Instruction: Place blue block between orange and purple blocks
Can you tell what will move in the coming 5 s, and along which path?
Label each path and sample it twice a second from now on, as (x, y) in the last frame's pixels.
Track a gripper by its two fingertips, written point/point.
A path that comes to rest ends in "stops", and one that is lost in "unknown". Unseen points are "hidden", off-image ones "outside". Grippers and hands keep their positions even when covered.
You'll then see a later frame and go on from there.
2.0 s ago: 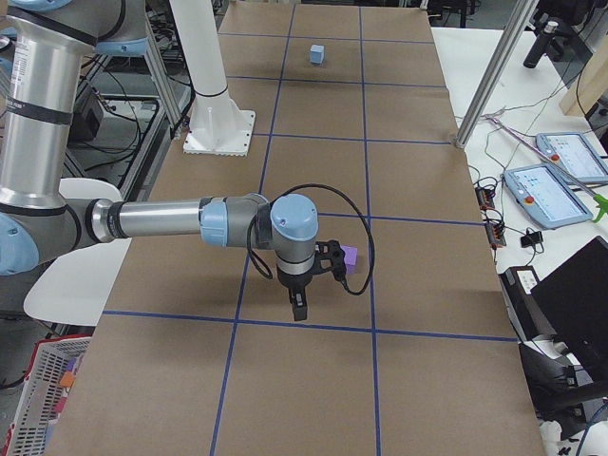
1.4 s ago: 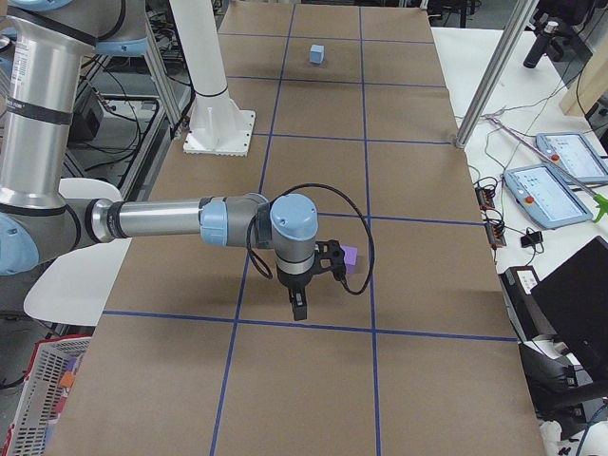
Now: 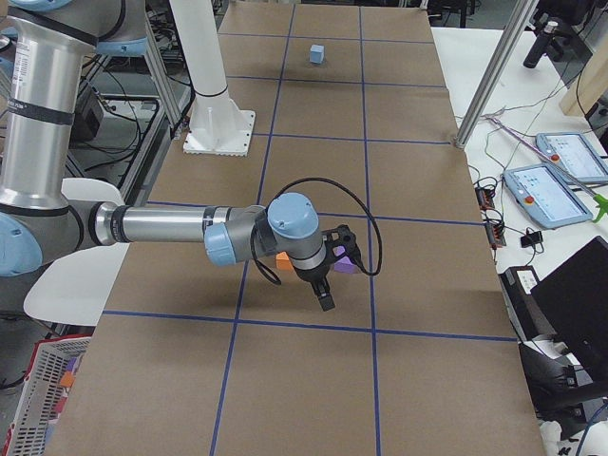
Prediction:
light blue block: (316, 54) (316, 54) (316, 54) (316, 54) (317, 54) (320, 60) (326, 83) (333, 106) (332, 122) (329, 131) (328, 132)
robot's left gripper: (342, 5)/(333, 10) (331, 30)/(325, 34) (322, 53)/(318, 60) (320, 57)/(315, 65) (319, 61)/(315, 67) (321, 62)/(317, 67) (332, 74)/(329, 80) (333, 108)/(331, 115) (332, 126)/(331, 135) (328, 132)/(327, 141) (332, 124)/(331, 137)

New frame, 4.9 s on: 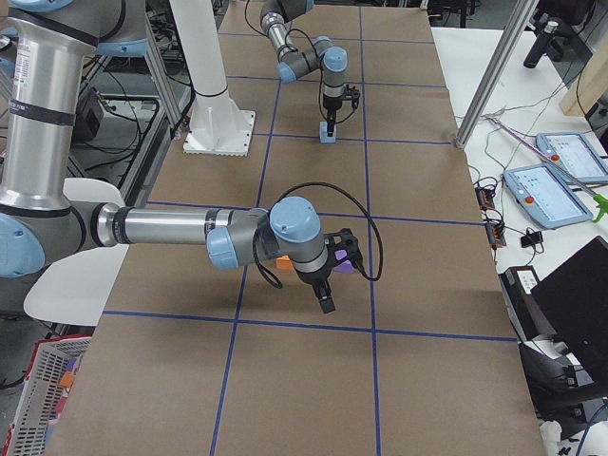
light blue block: (328, 132) (328, 132) (328, 132) (328, 132) (328, 132) (328, 132) (328, 132) (328, 133) (329, 133) (340, 133) (358, 160)
robot's left gripper: (330, 127)/(329, 140) (343, 96)/(339, 108) (345, 66)/(342, 78) (352, 38)/(349, 50) (353, 3)/(347, 12) outside stops
robot's right gripper: (318, 274)/(329, 305) (338, 234)/(347, 265) (353, 175)/(358, 202) (346, 130)/(348, 151) (338, 112)/(337, 129) (335, 110)/(333, 125) (329, 118)/(329, 133) (323, 127)/(325, 140) (324, 130)/(326, 140) (337, 131)/(337, 141) (352, 155)/(353, 167)

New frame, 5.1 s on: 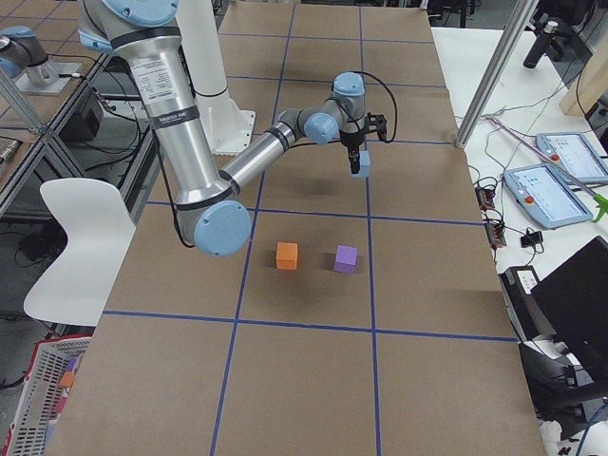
light blue block: (360, 163) (349, 213) (336, 240) (323, 250) (318, 251) (316, 251) (314, 252) (313, 253) hidden hidden hidden
robot's right gripper: (353, 161)/(354, 174) (344, 219)/(345, 234) (332, 232)/(330, 248) (320, 243)/(318, 259) (315, 244)/(312, 260) (311, 246)/(308, 261) (310, 248)/(308, 262) (311, 240)/(309, 261) (321, 237)/(321, 262) (324, 265)/(328, 294) (315, 281)/(319, 312)

